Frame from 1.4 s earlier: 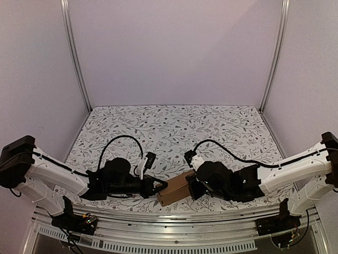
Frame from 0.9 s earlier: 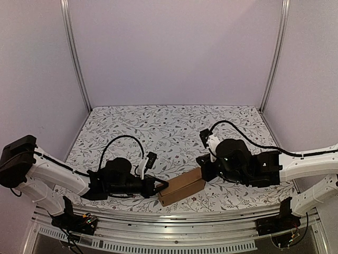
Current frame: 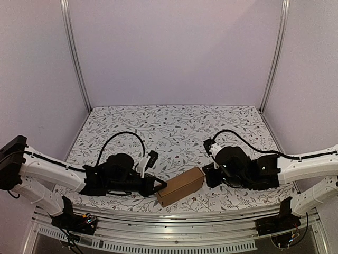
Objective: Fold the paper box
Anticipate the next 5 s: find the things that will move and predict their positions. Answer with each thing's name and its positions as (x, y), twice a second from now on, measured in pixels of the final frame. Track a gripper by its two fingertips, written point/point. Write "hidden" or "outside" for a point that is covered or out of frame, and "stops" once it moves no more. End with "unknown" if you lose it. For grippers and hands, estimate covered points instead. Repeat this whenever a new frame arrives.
brown cardboard box: (181, 187) (181, 187) (178, 185) (171, 179) (169, 178) (169, 178) (167, 174) (174, 177) stops
robot's left gripper: (166, 184)/(166, 184) (159, 162)/(160, 162) (159, 176)/(160, 176) (163, 179)/(163, 179) (157, 176)/(158, 176) (159, 174)/(159, 174) (161, 173)/(162, 173) (165, 172)/(165, 172) (158, 167)/(161, 168) (139, 139)/(160, 144) (117, 120)/(138, 123)
robot's right gripper: (204, 169)/(204, 169) (200, 181)/(200, 181) (194, 188)/(194, 188) (177, 172)/(177, 172) (185, 177)/(185, 177) (177, 185)/(177, 185) (171, 184)/(171, 184) (186, 181)/(186, 181) (203, 177)/(209, 175) (211, 149)/(233, 141) (247, 121)/(268, 121)

